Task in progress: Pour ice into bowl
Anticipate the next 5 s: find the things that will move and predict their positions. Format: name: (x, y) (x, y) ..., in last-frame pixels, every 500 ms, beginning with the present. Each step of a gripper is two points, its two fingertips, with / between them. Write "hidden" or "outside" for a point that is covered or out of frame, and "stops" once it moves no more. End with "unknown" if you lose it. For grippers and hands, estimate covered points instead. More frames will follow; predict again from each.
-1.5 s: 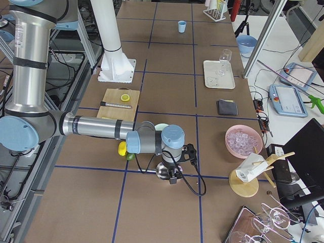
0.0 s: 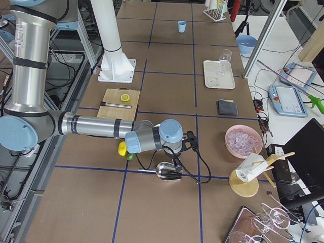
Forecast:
light green bowl: (162, 133) (162, 134) (162, 136) hidden hidden hidden hidden hidden hidden hidden (184, 55)
robot's right gripper: (172, 149)/(177, 166) (174, 135)/(179, 151) (171, 129)/(175, 144) (172, 127)/(175, 141) (174, 127)/(177, 141) (174, 134)/(177, 148) (169, 133)/(172, 146) (167, 137)/(167, 139) (174, 124)/(174, 125) (186, 95)/(186, 95) (184, 69)/(184, 69)

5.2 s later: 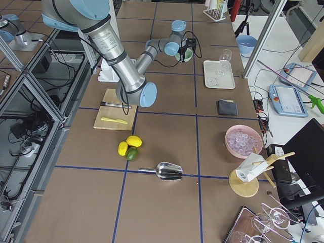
light green bowl: (184, 55) (178, 54) stops
robot's left gripper: outside outside outside/(178, 0) outside/(178, 0) outside/(180, 0) outside outside/(189, 0) (186, 8)/(183, 11) (178, 15)/(176, 19) (175, 19)/(174, 24) (178, 21)/(178, 27)
robot's right gripper: (183, 62)/(183, 62) (177, 58)/(177, 58) (176, 58)/(176, 60) (181, 49)/(181, 57) (191, 55)/(193, 63) (201, 84)/(208, 94) (193, 126)/(202, 139) (181, 145)/(187, 162) stops

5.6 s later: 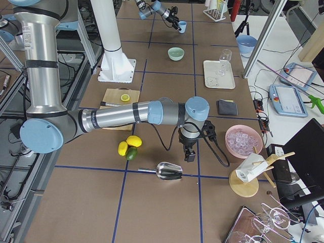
light blue cup: (182, 27) (182, 27) (182, 27) (182, 27) (183, 27) (183, 26) (183, 26) (186, 25) (189, 24) (188, 26) (186, 31)
robot's left gripper: (181, 26)/(180, 31) (181, 26)/(181, 32) (182, 26)/(181, 31) (183, 26)/(182, 31) (183, 27)/(182, 32) (183, 28)/(183, 32) (184, 27)/(183, 31) (188, 25)/(185, 30) (190, 26)/(187, 30) (193, 25)/(190, 31) (192, 31)/(189, 37)
robot's right gripper: (181, 142)/(186, 159) (182, 141)/(187, 157) (181, 140)/(187, 157) (181, 141)/(187, 157) (181, 141)/(187, 157) (181, 141)/(187, 157) (181, 141)/(186, 157) (178, 145)/(182, 163) (175, 148)/(179, 165) (170, 152)/(172, 170) (167, 153)/(168, 172)

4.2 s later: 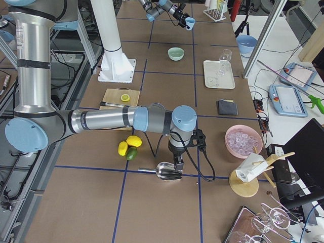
light blue cup: (190, 24) (187, 28) (185, 33) (182, 37) (182, 39) (182, 39) (181, 40) (181, 40) stops
robot's left gripper: (192, 25)/(189, 29) (193, 28)/(190, 33) (190, 33)/(187, 39) (186, 36)/(183, 43) (187, 37)/(183, 44) (187, 37)/(184, 42) (185, 38)/(183, 42) (185, 38)/(183, 42) (184, 39)/(182, 42) (184, 40)/(181, 43) (184, 36)/(182, 41)
robot's right gripper: (173, 149)/(176, 167) (167, 153)/(169, 172) stops

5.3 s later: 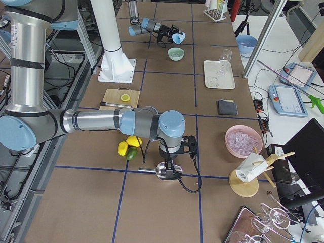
light blue cup: (179, 37) (177, 37) (175, 36) (176, 32) (180, 24) (180, 23) (181, 22) (180, 24) (178, 27) stops
robot's left gripper: (183, 35)/(180, 41) (180, 37)/(176, 44) (178, 37)/(174, 42) (179, 35)/(175, 39) (182, 27)/(180, 30) (183, 21)/(182, 25) (183, 22)/(182, 26) (181, 25)/(181, 29) (180, 28)/(179, 31) (179, 27)/(177, 32) (180, 22)/(178, 28)

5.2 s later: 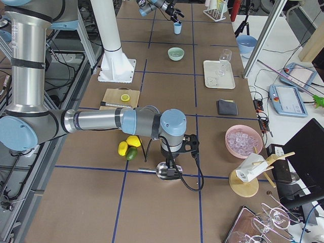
robot's left gripper: (183, 19)/(180, 25) (189, 8)/(185, 15) outside/(183, 3) outside/(181, 0) outside stops
robot's right gripper: (169, 153)/(170, 171) (169, 152)/(170, 171) (170, 151)/(171, 170) (173, 147)/(175, 165) (182, 118)/(186, 134) (184, 78)/(186, 91) (181, 54)/(181, 65) (180, 47)/(179, 56) (177, 55)/(177, 62) (176, 58)/(176, 63) (176, 59)/(176, 59)

